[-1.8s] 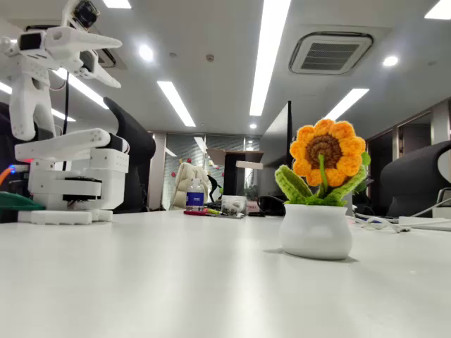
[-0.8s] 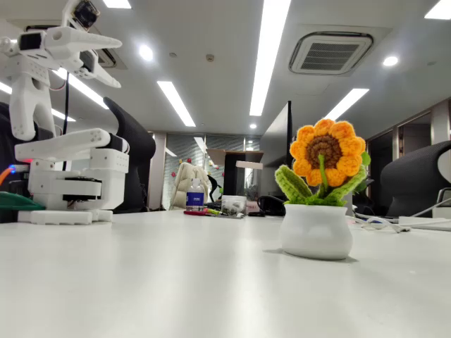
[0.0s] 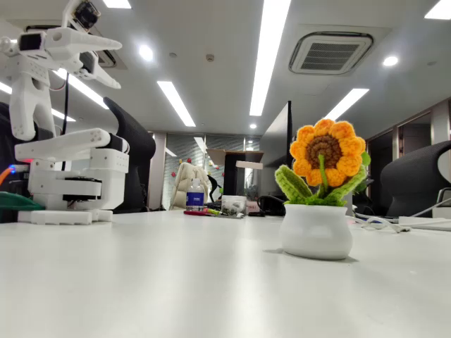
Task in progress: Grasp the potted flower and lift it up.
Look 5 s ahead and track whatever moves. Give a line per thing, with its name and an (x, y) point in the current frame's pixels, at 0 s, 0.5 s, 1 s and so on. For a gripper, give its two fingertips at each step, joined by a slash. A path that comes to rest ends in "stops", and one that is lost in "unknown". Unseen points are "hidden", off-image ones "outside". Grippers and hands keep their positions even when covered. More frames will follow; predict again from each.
gripper: (116, 48)/(118, 109) (113, 45)/(118, 107) (109, 43)/(117, 104) (108, 42)/(118, 104) (123, 36)/(122, 104) (155, 32)/(142, 104) (205, 27)/(179, 101) (241, 83)/(200, 136) (280, 88)/(223, 149) (302, 113)/(230, 170) (321, 125)/(242, 185)

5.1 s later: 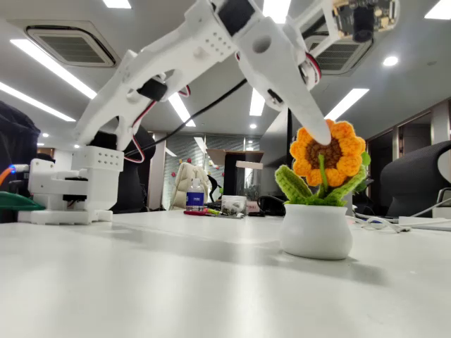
crocheted sunflower in white pot: (321, 189) (321, 189) (321, 189) (321, 189) (321, 189) (321, 189) (316, 187) (300, 110) (252, 31) (195, 25) (149, 56)
gripper: (324, 128)/(243, 188) (329, 152)/(248, 200) (328, 156)/(247, 203) (331, 154)/(249, 203) (340, 167)/(289, 195) (341, 172)/(328, 179) (337, 169)/(334, 171) (315, 89)/(312, 91) (261, 7)/(259, 10) (191, 6)/(191, 8) (147, 39)/(147, 42)

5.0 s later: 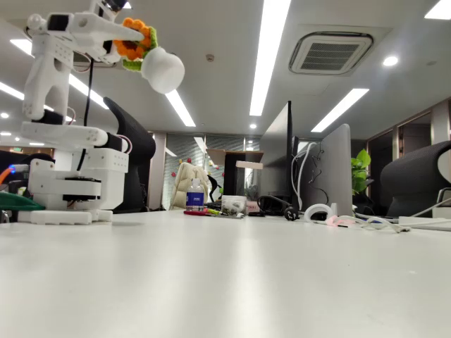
crocheted sunflower in white pot: (149, 56) (143, 59) (138, 59) (135, 52) stops
gripper: (147, 39)/(147, 42) (133, 51)/(133, 53) (133, 41)/(133, 43) (127, 36)/(127, 38) stops

